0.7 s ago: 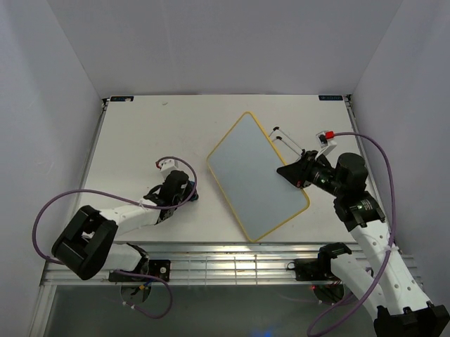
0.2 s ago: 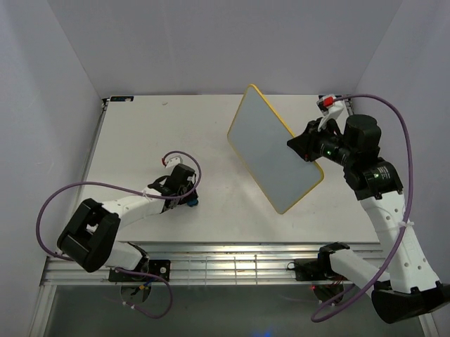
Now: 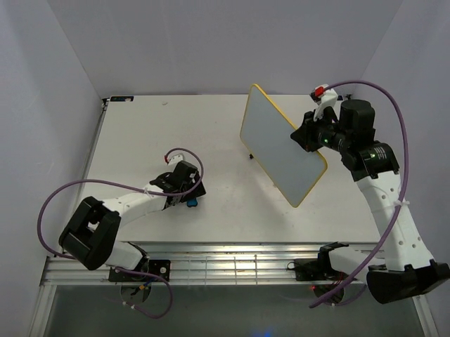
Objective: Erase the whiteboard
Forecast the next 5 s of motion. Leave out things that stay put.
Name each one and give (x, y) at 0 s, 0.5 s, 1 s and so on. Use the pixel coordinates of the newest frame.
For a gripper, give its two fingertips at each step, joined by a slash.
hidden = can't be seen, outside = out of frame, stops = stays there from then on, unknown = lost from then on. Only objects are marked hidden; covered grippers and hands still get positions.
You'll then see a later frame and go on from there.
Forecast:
yellow-framed whiteboard: (281, 146) (289, 141) (292, 139) stops
robot's left gripper: (183, 196)/(202, 190) (179, 187)/(200, 181) (171, 188)/(193, 187) (173, 188)/(196, 189) (173, 186)/(196, 188) (174, 187)/(196, 189) (171, 186)/(194, 187) (152, 176)/(177, 171) (125, 141)/(153, 134) (96, 160)/(126, 151) (97, 170)/(127, 160)
robot's right gripper: (293, 134)/(293, 134) (302, 124)/(302, 124) (303, 122)/(303, 122) (307, 124)/(308, 124) (307, 124)/(319, 121) (306, 130)/(323, 127) (314, 128)/(334, 125) (330, 116)/(357, 116) (331, 152)/(361, 152) (336, 173)/(367, 173) (340, 172)/(371, 174)

